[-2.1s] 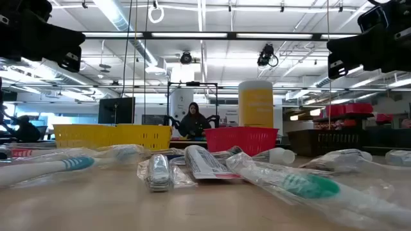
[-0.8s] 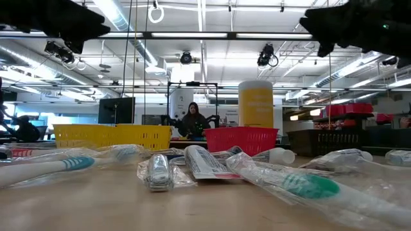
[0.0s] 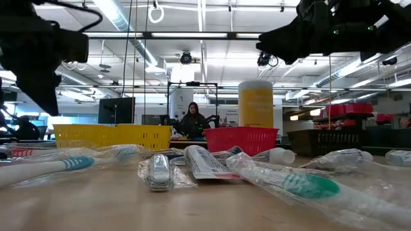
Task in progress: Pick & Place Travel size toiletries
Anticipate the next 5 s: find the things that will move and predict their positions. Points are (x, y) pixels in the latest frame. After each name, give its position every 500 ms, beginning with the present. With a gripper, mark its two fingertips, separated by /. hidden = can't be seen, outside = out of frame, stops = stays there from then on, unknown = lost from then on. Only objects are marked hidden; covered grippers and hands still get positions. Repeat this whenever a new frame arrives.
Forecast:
wrapped red and white toothbrush: (19, 153) (19, 153) (19, 153) (33, 127) (61, 77) (79, 66) (88, 88) (97, 109) (101, 126) (99, 133) (99, 133)
yellow plastic basket: (89, 137) (89, 137) (89, 137) (89, 137) (89, 137) (89, 137) (88, 137) (88, 137) (86, 137) (80, 137) (80, 137)
robot's left gripper: (55, 117)/(55, 112) (49, 146)/(49, 144) (44, 161)/(45, 162) (51, 140)/(52, 140) (98, 67)/(99, 67) (111, 68)/(112, 67) (121, 104)/(122, 104) (111, 116)/(112, 116) (107, 123)/(109, 123) (107, 125)/(112, 126) (123, 109)/(129, 106)
robot's right gripper: (257, 41)/(255, 48) (255, 43)/(255, 49) (255, 42)/(255, 49) (255, 42)/(255, 48) (255, 42)/(255, 49) (255, 42)/(255, 49) (255, 44)/(255, 51) (255, 44)/(255, 51) (255, 46)/(255, 54) (255, 46)/(255, 54) (256, 52)/(255, 61)

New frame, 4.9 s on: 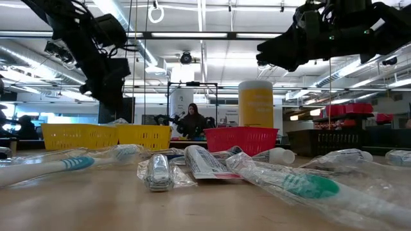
wrapped metal nail clipper: (166, 155) (166, 155) (166, 155) (166, 155) (164, 155) (163, 155) (161, 155) (149, 100) (147, 104) hidden hidden
robot's left gripper: (119, 111)/(125, 110) (131, 100)/(134, 95) (125, 84)/(126, 79) (123, 73)/(119, 67) (157, 108)/(153, 107) (173, 150)/(165, 153) (166, 159)/(164, 160) (160, 101)/(159, 101) (152, 101)/(152, 101) (153, 136)/(153, 137) (151, 141)/(151, 143)
robot's right gripper: (256, 50)/(255, 59) (253, 58)/(252, 68) (223, 63)/(222, 73) (190, 95)/(193, 103) (218, 114)/(218, 119) (235, 124)/(234, 129) (234, 124)/(234, 129) (234, 124)/(234, 129) (228, 118)/(228, 124) stops

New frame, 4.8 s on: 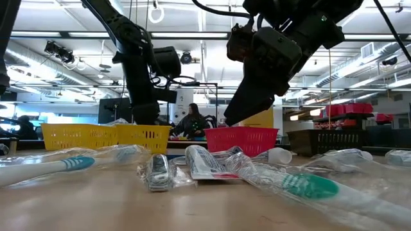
wrapped dark blue razor: (205, 156) (205, 156) (205, 156) (205, 156) (205, 156) (205, 156) (205, 156) (204, 156) (202, 151) (211, 124) (234, 104)
robot's left gripper: (152, 141)/(152, 143) (151, 140)/(151, 143) (148, 105)/(148, 106) (135, 65)/(133, 61) (126, 60)/(121, 55) (125, 93)/(119, 87) (127, 91)/(121, 84) stops
robot's right gripper: (228, 117)/(228, 124) (228, 118)/(228, 124) (227, 116)/(227, 123) (226, 116)/(226, 122) (213, 102)/(213, 110) (202, 124)/(202, 127) (199, 156)/(198, 155) (204, 161)/(204, 160) (206, 162)/(206, 162) (207, 115)/(207, 116) (240, 107)/(241, 107)

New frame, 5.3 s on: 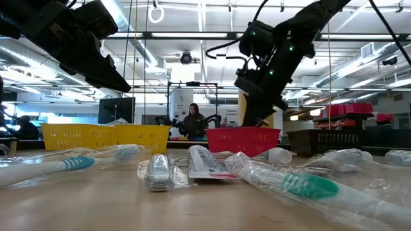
small toothpaste tube with white cap: (271, 157) (271, 157) (271, 157) (271, 157) (271, 157) (271, 157) (272, 157) (278, 157) (279, 144) (289, 104) (314, 116)
robot's left gripper: (130, 90)/(124, 83) (131, 90)/(126, 84) (131, 90)/(126, 84) (131, 90)/(126, 84) (132, 90)/(130, 84) (133, 88)/(130, 83) (134, 88)/(131, 83) (134, 88)/(131, 83) (134, 88)/(131, 83) (135, 87)/(132, 81) (138, 39)/(137, 32)
robot's right gripper: (244, 128)/(245, 128) (240, 140)/(241, 140) (234, 135)/(240, 135) (225, 102)/(228, 106) (259, 93)/(263, 113) (266, 127)/(286, 145) (264, 153)/(285, 165) (278, 162)/(284, 165) (276, 143)/(280, 146) (296, 102)/(300, 103) (319, 112)/(322, 111)

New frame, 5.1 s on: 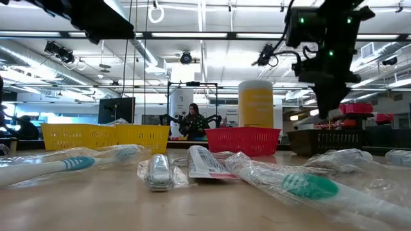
wrapped white toothbrush: (401, 158) (401, 158) (401, 158) (401, 158) (401, 158) (400, 158) (399, 158) (401, 157) (384, 148) (308, 99) (247, 62)
robot's left gripper: (135, 35)/(133, 28) (131, 36)/(129, 29) (131, 36)/(129, 29) (127, 39)/(124, 30) (126, 39)/(122, 29) (125, 39)/(122, 29) (126, 39)/(122, 29) (126, 39)/(122, 29) (126, 39)/(122, 29) (139, 45)/(137, 35) (169, 55)/(172, 44)
robot's right gripper: (323, 118)/(327, 117) (319, 141)/(325, 140) (302, 128)/(311, 128) (307, 104)/(315, 113) (351, 92)/(362, 105) outside (407, 157)/outside outside outside (295, 100)/(296, 101) (238, 31)/(238, 32)

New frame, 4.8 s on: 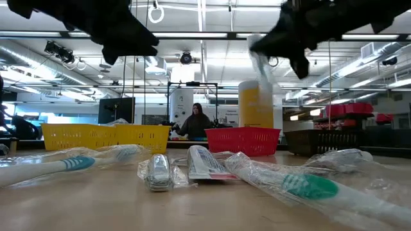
wrapped white toothbrush: (262, 71) (224, 49) (188, 42) (184, 42) (179, 42) (171, 62) (122, 81) (94, 107) (91, 124) (91, 131) (91, 131)
robot's left gripper: (158, 53)/(159, 43) (183, 45)/(184, 33) (184, 44)/(185, 31) (184, 45)/(185, 34) (184, 42)/(185, 39) (175, 62)/(176, 59) (126, 79)/(127, 78) (95, 106)/(96, 106) (88, 120)/(92, 120) (95, 112)/(102, 112) (131, 82)/(134, 78)
robot's right gripper: (250, 51)/(250, 52) (221, 30)/(221, 31) (187, 24)/(187, 25) (179, 21)/(179, 22) (179, 22)/(179, 25) (184, 45)/(190, 59) (191, 64)/(198, 78) (191, 65)/(198, 77) (192, 65)/(198, 77) (193, 62)/(199, 79) (211, 80)/(213, 93)

